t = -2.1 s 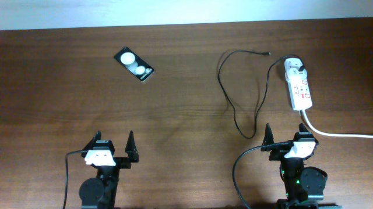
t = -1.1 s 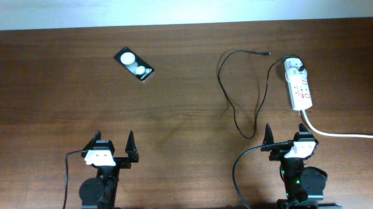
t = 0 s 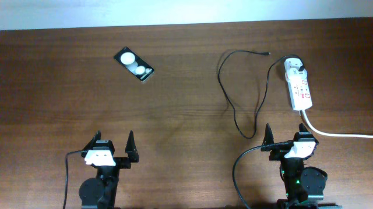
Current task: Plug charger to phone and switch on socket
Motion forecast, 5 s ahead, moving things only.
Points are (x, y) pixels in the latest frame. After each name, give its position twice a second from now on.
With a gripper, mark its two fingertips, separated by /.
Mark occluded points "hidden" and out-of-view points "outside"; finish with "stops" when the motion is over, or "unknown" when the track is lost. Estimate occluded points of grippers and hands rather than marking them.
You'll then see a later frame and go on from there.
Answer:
black Galaxy phone: (134, 64) (134, 64) (134, 64) (134, 64) (134, 64) (134, 64) (135, 65) (136, 68) (136, 69) (135, 72) (123, 64)
robot's left gripper: (100, 133)/(131, 132) (89, 121)/(125, 124) (101, 114)/(133, 112) (97, 96)/(126, 80) (122, 64)/(143, 50) (129, 73)/(148, 60) (129, 73)/(148, 64) (127, 78)/(148, 68) (127, 76)/(148, 66) (129, 75)/(145, 68) (116, 68)/(135, 60)

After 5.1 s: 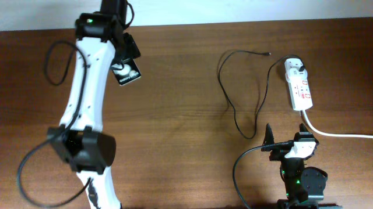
black Galaxy phone: (121, 62) (107, 83) (127, 108) (165, 114) (187, 117) (208, 124) (208, 124) (204, 124) (199, 124) (198, 124) (194, 125)
robot's left gripper: (112, 65)/(131, 56) (60, 100)/(89, 85) (117, 112)/(137, 102) (155, 119)/(170, 106) (157, 115)/(170, 104) (150, 108)/(175, 99) (195, 114)/(221, 118) (200, 122)/(226, 125) (185, 115)/(211, 113) (186, 128)/(210, 120) (191, 128)/(208, 121)
robot's right gripper: (268, 125)/(300, 125) (268, 125)/(300, 125) (268, 125)/(300, 125) (268, 125)/(300, 125) (258, 127)/(278, 126) (239, 144)/(247, 140) stops

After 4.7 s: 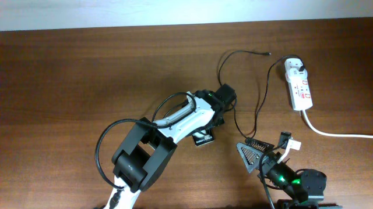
black Galaxy phone: (198, 124) (191, 125) (155, 116) (147, 110) (148, 102) (149, 99) (149, 99) (148, 101) (158, 110) (183, 128) (189, 115)
robot's left gripper: (187, 129)/(211, 121) (190, 128)/(207, 122) (149, 116)/(170, 110) (138, 119)/(155, 107) (140, 109)/(155, 96) (140, 107)/(155, 93) (140, 107)/(155, 93) (140, 107)/(155, 93) (136, 111)/(157, 91) stops
robot's right gripper: (239, 144)/(247, 139) (239, 144)/(247, 139) (239, 144)/(247, 139) (238, 145)/(246, 140) (239, 132)/(247, 130) (158, 121)/(178, 115) (139, 102)/(153, 101) (144, 105)/(148, 105) (147, 108)/(149, 108) (180, 119)/(181, 119) (203, 108)/(203, 108)

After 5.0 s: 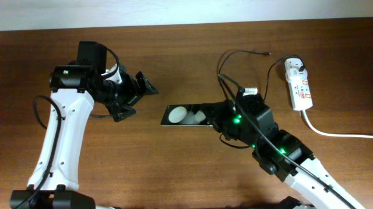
black Galaxy phone: (189, 115) (188, 93) (174, 93) (166, 94) (135, 101) (148, 105) (155, 110) (159, 116) stops
black charger cable: (251, 87) (251, 87) (251, 87) (251, 87) (251, 87) (251, 87) (251, 87) (251, 87) (257, 94) (268, 106) (279, 116)
robot's left gripper: (136, 111)/(157, 92) (145, 113)/(159, 88) (162, 101)/(169, 83) (164, 93)/(165, 90) (127, 89)/(128, 89) (148, 103)/(149, 103) (161, 117)/(161, 117) stops
robot's right gripper: (203, 108)/(203, 108) (203, 91)/(203, 91) (177, 93)/(177, 93) (178, 91)/(177, 95) (191, 105)/(197, 123) (214, 125)/(240, 134) (236, 88)/(262, 103) (251, 39)/(263, 55) (242, 47)/(249, 62) (232, 85)/(232, 85) (218, 100)/(232, 100)

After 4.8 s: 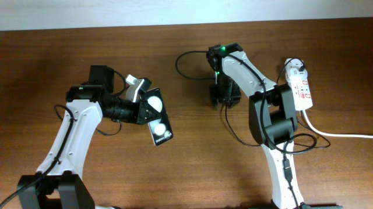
black Galaxy phone: (157, 116) (158, 116) (158, 117) (158, 117) (160, 107) (175, 90) (180, 86) stops
black charger cable: (279, 116) (279, 116) (279, 116) (280, 116) (281, 115) (279, 122) (268, 128) (261, 127) stops
robot's left gripper: (159, 116)/(159, 116) (159, 116)/(159, 116) (160, 116)/(160, 116) (160, 116)/(160, 116) (159, 115)/(159, 115) (186, 89)/(186, 89) (177, 82)/(177, 82) (181, 84)/(181, 84) stops
robot's right gripper: (218, 109)/(230, 108) (219, 97)/(234, 98) (225, 97)/(235, 98) (233, 100)/(235, 100) (235, 81)/(235, 81) (275, 118)/(275, 118) (205, 139)/(205, 139) (201, 134)/(201, 134) stops

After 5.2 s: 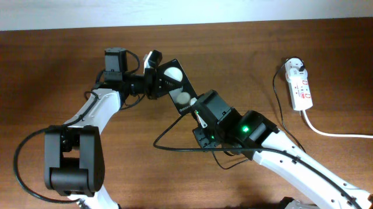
black Galaxy phone: (178, 87) (180, 87) (175, 77) (171, 76) (173, 72) (198, 56) (201, 68) (200, 88) (198, 104) (195, 110) (197, 104)
black charger cable: (262, 127) (261, 125) (258, 122) (255, 120) (255, 119) (261, 116) (260, 121) (257, 129) (254, 135) stops
robot's left gripper: (181, 86)/(181, 85) (184, 87)/(184, 87) (179, 77)/(179, 77) (171, 74)/(171, 74) (171, 74)/(171, 74) (199, 58)/(199, 58) (213, 85)/(213, 85) (199, 103)/(199, 103) (203, 93)/(203, 93) (194, 110)/(194, 110) (197, 104)/(202, 103)
robot's right gripper: (201, 132)/(202, 132) (198, 129)/(198, 129) (198, 130)/(223, 115) (189, 120)/(205, 110) (186, 119)/(201, 109) (232, 122)/(269, 101) (224, 135)/(258, 117) (220, 132)/(255, 119) (221, 128)/(257, 116) stops

